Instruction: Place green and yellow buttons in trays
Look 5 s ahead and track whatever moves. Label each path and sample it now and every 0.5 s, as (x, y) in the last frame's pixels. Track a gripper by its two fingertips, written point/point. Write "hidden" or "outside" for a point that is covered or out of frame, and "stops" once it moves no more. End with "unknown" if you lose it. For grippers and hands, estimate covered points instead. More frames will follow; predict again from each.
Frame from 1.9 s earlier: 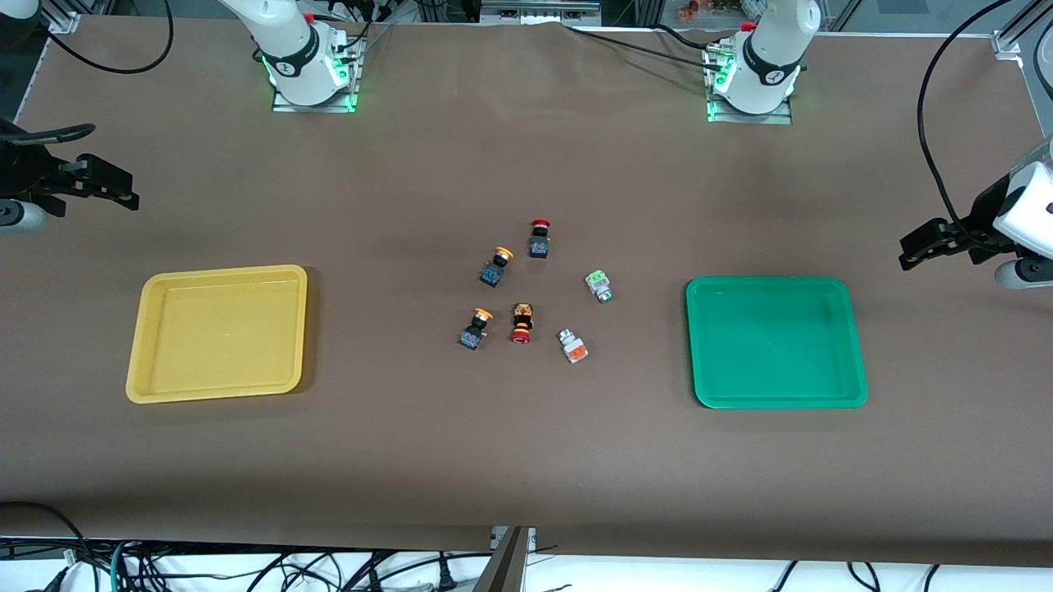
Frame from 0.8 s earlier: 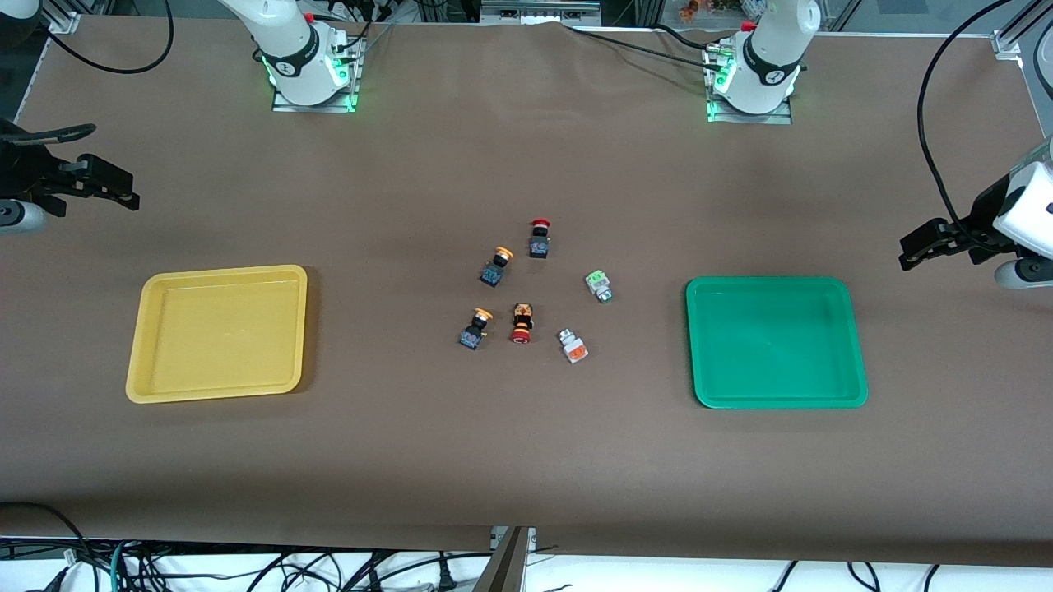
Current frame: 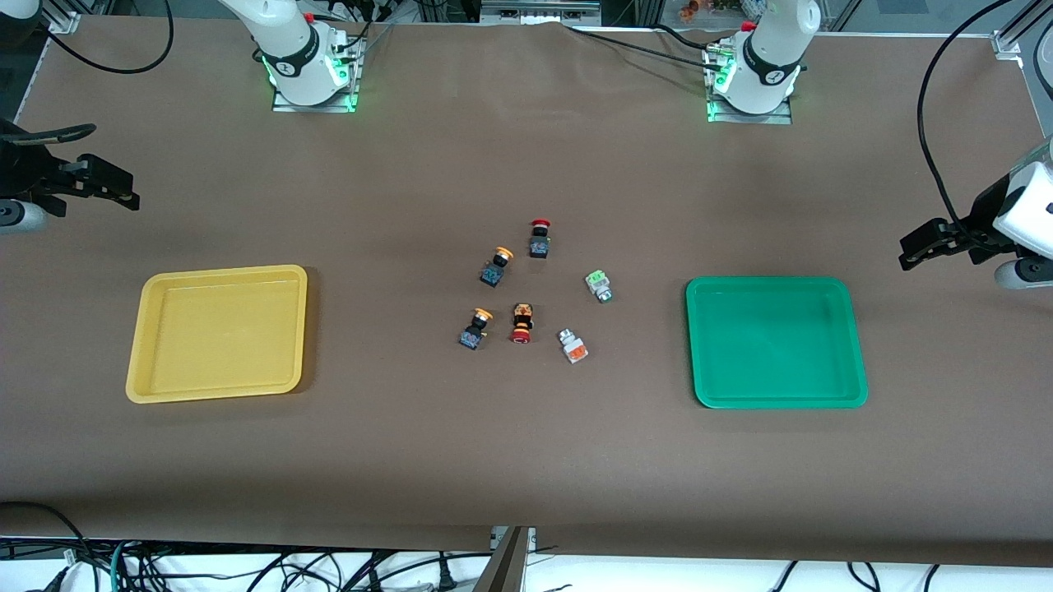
robot's left gripper: (904, 264)/(969, 258) (904, 264)/(969, 258) (906, 264)/(971, 258) (851, 278)/(912, 270) (791, 306)/(848, 294) (749, 319)/(805, 310) (718, 318)/(770, 308) (663, 315)/(707, 298) (606, 315)/(646, 296) (579, 297)/(617, 281) (581, 288)/(615, 273)
robot's right gripper: (67, 211)/(134, 205) (77, 218)/(143, 212) (136, 263)/(196, 254) (265, 304)/(319, 306) (395, 297)/(441, 311) (463, 287)/(502, 306) (474, 279)/(512, 297) (467, 266)/(505, 284) (476, 264)/(504, 278) (483, 268)/(499, 275) (406, 290)/(425, 295)

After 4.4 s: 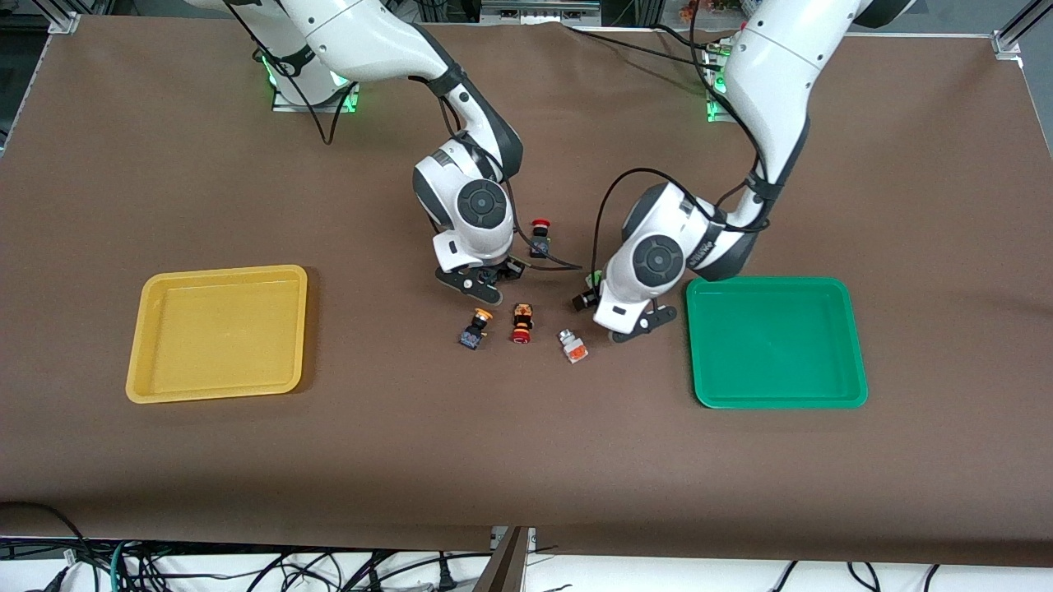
yellow-capped black button: (476, 329) (476, 329) (476, 329) (476, 329) (476, 329) (476, 329) (476, 329) (476, 329) (476, 329) (462, 330) (403, 333)
green and white button: (601, 286) hidden hidden hidden hidden (792, 341) (783, 337) (783, 337) hidden (783, 337) (783, 337)
robot's left gripper: (585, 303)/(623, 286) (579, 289)/(616, 273) (589, 287)/(605, 280) (634, 304)/(653, 299) (750, 328)/(771, 329) (779, 336)/(798, 338) (771, 332)/(798, 335) (754, 329)/(800, 333) (658, 329)/(703, 323) (591, 348)/(631, 333) (555, 346)/(592, 327)
robot's right gripper: (483, 268)/(499, 275) (439, 282)/(457, 288) (281, 318)/(301, 321) (179, 333)/(199, 333) (174, 336)/(199, 335) (207, 347)/(252, 347) (325, 338)/(369, 350) (424, 324)/(463, 344) (446, 325)/(484, 344) (455, 327)/(487, 343) (455, 338)/(472, 346)

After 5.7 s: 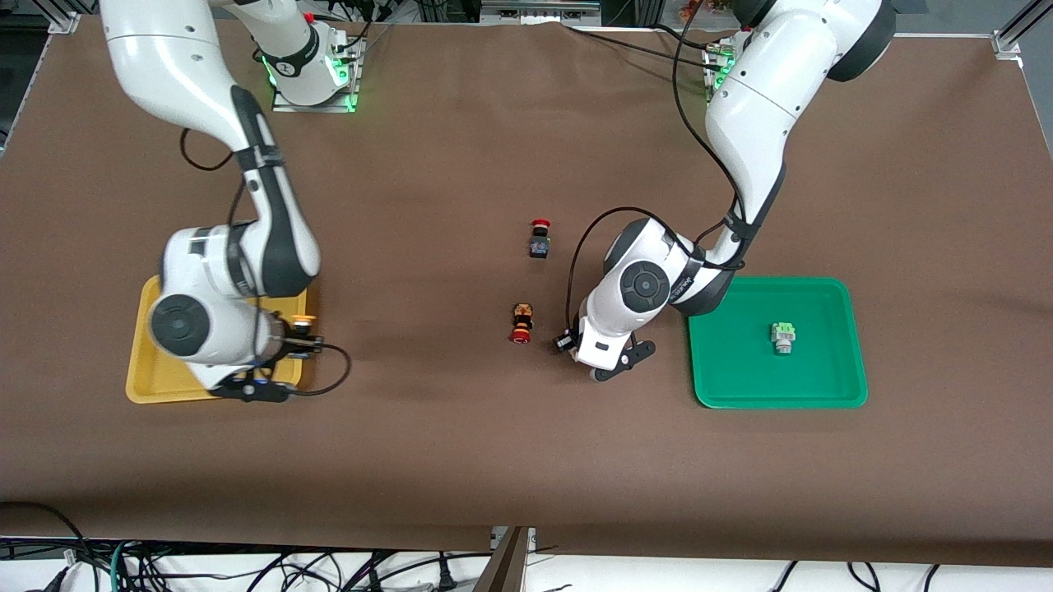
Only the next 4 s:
yellow-capped black button: (299, 335) (249, 334) stops
white and orange button: (573, 345) hidden (712, 352) (759, 352) (758, 351) (751, 351) stops
robot's left gripper: (564, 345)/(580, 336) (588, 356)/(605, 349) (687, 345)/(708, 341) (752, 347)/(772, 347) (736, 344)/(760, 344) (735, 348)/(777, 349) (789, 305)/(845, 309) (823, 260)/(885, 264) (856, 241)/(920, 239)
robot's right gripper: (289, 344)/(310, 346) (230, 340)/(251, 339) (209, 348)/(253, 347) (146, 318)/(201, 316) (99, 257)/(161, 252) (59, 197)/(130, 190) (70, 190)/(139, 183) (72, 198)/(141, 191) (73, 200)/(142, 193)

